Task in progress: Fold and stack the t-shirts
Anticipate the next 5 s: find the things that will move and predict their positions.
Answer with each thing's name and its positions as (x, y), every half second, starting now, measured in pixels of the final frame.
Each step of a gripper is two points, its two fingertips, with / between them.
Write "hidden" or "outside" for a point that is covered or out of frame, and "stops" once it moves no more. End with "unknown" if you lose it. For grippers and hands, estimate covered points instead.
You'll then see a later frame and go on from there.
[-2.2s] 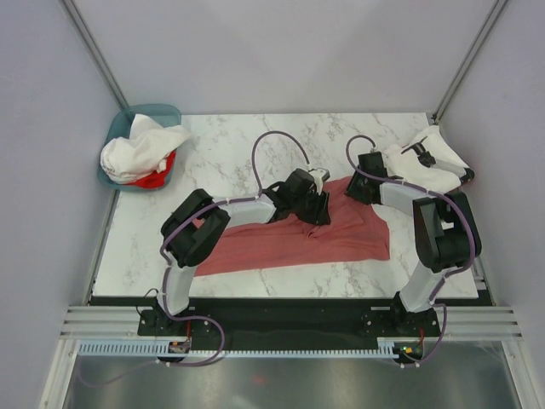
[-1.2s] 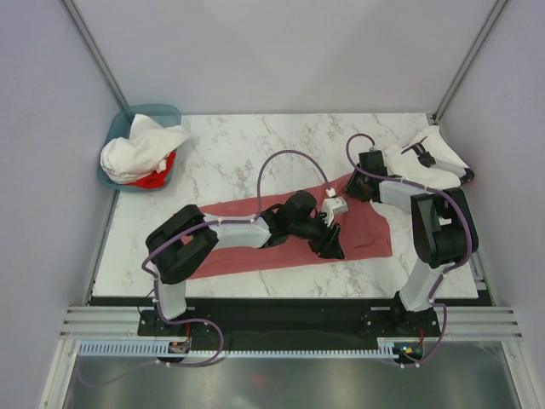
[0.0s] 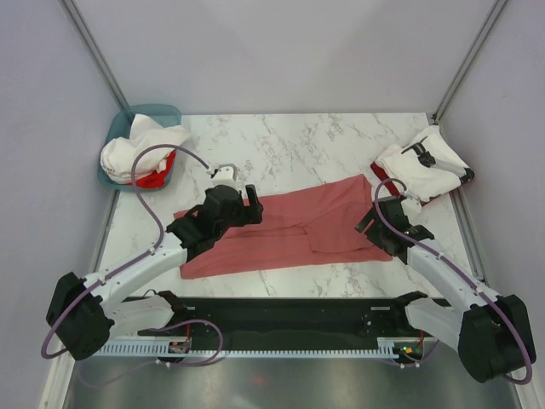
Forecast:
salmon-red t-shirt: (295, 233) (282, 223) (260, 206) (251, 199) (251, 199) (251, 199) (261, 205) (280, 218) (281, 214) (282, 211) (284, 207)
robot's left gripper: (236, 208)/(261, 206) (223, 207)/(249, 204) (212, 211)/(238, 206) (234, 218)/(256, 218) (265, 235)/(281, 242) (256, 231)/(268, 237) (264, 235)/(264, 235) (310, 246)/(324, 250) (282, 226)/(308, 231) (238, 211)/(262, 208) (236, 206)/(258, 202)
robot's right gripper: (360, 227)/(379, 242) (355, 222)/(373, 233) (297, 143)/(317, 152) (308, 164)/(332, 171) (321, 197)/(344, 205) (321, 191)/(343, 200) (325, 188)/(346, 199) (345, 182)/(366, 196) (332, 187)/(347, 197) (318, 158)/(327, 166) (308, 136)/(317, 143)

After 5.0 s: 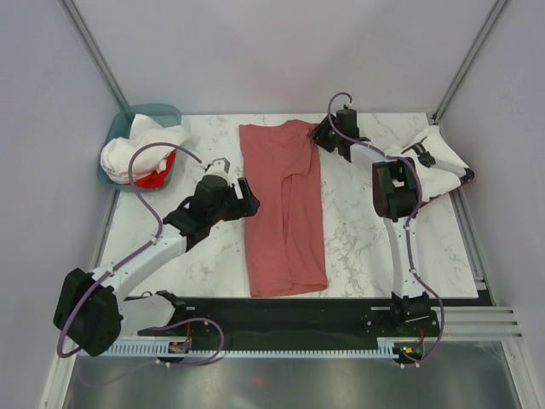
salmon-red t-shirt: (284, 207) (284, 207) (284, 207) (283, 207) (283, 209) (283, 211) (284, 201) (284, 186) (285, 179) stops
robot's left gripper: (236, 206)/(258, 202) (232, 213)/(257, 210) (237, 265)/(258, 263) (243, 287)/(261, 287) (248, 290)/(248, 290) (245, 290)/(245, 290) (250, 278)/(250, 278) (253, 219)/(253, 219) (252, 187)/(252, 187) (237, 181)/(256, 167) (248, 195)/(260, 188)
robot's right gripper: (309, 137)/(317, 143) (314, 174)/(330, 182) (325, 245)/(343, 249) (320, 273)/(333, 273) (322, 286)/(322, 286) (326, 285)/(326, 285) (323, 269)/(323, 269) (327, 211)/(327, 211) (323, 178)/(323, 178) (319, 167)/(338, 174) (323, 184)/(336, 188)

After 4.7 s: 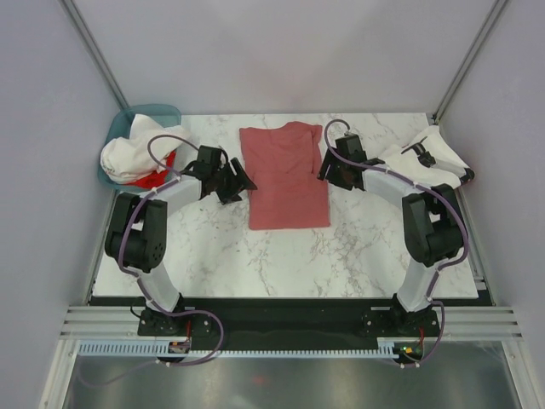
robot's left gripper: (242, 198)/(257, 188) (246, 191)/(258, 185) (252, 181)/(260, 177) (258, 181)/(258, 181) (254, 177)/(254, 177) (248, 180)/(248, 180) (244, 177)/(247, 176) (234, 192)/(250, 187) (236, 223)/(251, 218) (239, 228)/(252, 222) (241, 230)/(256, 224)
robot's right gripper: (319, 177)/(336, 183) (323, 181)/(335, 185) (322, 181)/(331, 183) (326, 181)/(326, 181) (327, 174)/(327, 174) (323, 172)/(323, 172) (317, 173)/(324, 176) (319, 177)/(330, 181) (323, 206)/(335, 210) (326, 218)/(336, 220) (323, 218)/(333, 221)

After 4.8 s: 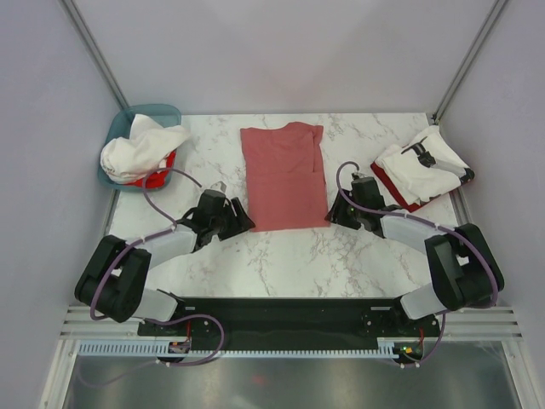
salmon-red t-shirt: (285, 177) (285, 177) (285, 177) (282, 186) (280, 199) (279, 211) (280, 217) (280, 218) (280, 213) (278, 206) (274, 204)
robot's left gripper: (239, 231)/(254, 225) (245, 228)/(256, 223) (250, 226)/(258, 222) (252, 231)/(252, 231) (249, 248)/(249, 248) (243, 249)/(243, 249) (238, 255)/(238, 255) (242, 240)/(242, 240) (237, 218)/(237, 218) (220, 188)/(236, 169) (223, 201)/(239, 186)
robot's right gripper: (326, 218)/(337, 222) (322, 221)/(326, 223) (322, 222)/(324, 223) (324, 224)/(324, 224) (327, 235)/(327, 235) (330, 225)/(330, 225) (334, 229)/(334, 229) (329, 206)/(329, 206) (317, 183)/(317, 183) (297, 148)/(318, 154) (304, 175)/(322, 178)

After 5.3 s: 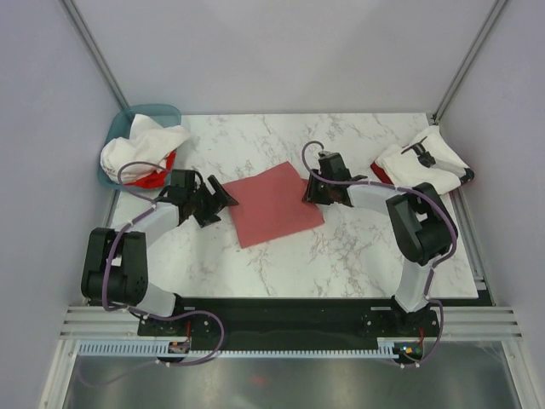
salmon-red t-shirt: (273, 204) (274, 211) (274, 211) (273, 212) (272, 210) (279, 214) (283, 219) stops
robot's left gripper: (220, 217)/(237, 203) (222, 202)/(238, 188) (227, 195)/(238, 186) (234, 187)/(234, 187) (239, 177)/(239, 177) (250, 176)/(250, 176) (246, 185)/(258, 178) (287, 194)/(304, 198) (314, 223)/(330, 232) (313, 226)/(328, 235) (315, 226)/(320, 230)
robot's right gripper: (304, 200)/(311, 201) (305, 195)/(323, 198) (296, 180)/(310, 181) (300, 177)/(300, 177) (301, 175)/(301, 175) (325, 191)/(325, 191) (329, 199)/(347, 205) (339, 206)/(350, 210) (334, 220)/(342, 224) (331, 223)/(336, 226) (331, 226)/(331, 226)

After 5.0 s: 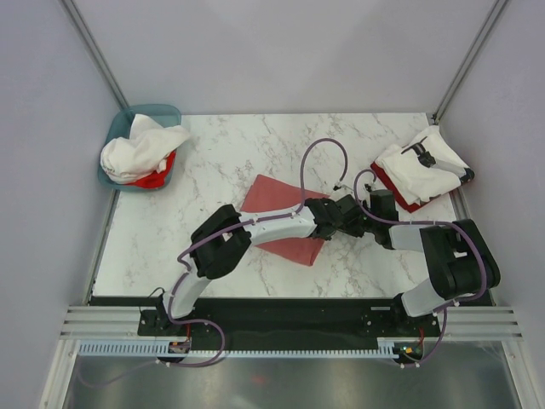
robot's left gripper: (314, 226)/(321, 230) (316, 233)/(317, 233) (311, 234)/(312, 235) (315, 230)/(319, 233) (310, 231)/(326, 242) (318, 232)/(331, 240) (322, 247)/(328, 250) (282, 208)/(302, 212) (243, 208)/(267, 205) (246, 208)/(258, 206) (246, 208)/(250, 206)
robot's right gripper: (331, 226)/(331, 226) (331, 222)/(331, 222) (334, 215)/(334, 215) (333, 207)/(334, 208) (338, 196)/(347, 207) (329, 199)/(339, 210) (323, 200)/(330, 206) (326, 203)/(327, 203) (320, 191)/(335, 199) (346, 191)/(364, 196) (361, 165)/(385, 165)

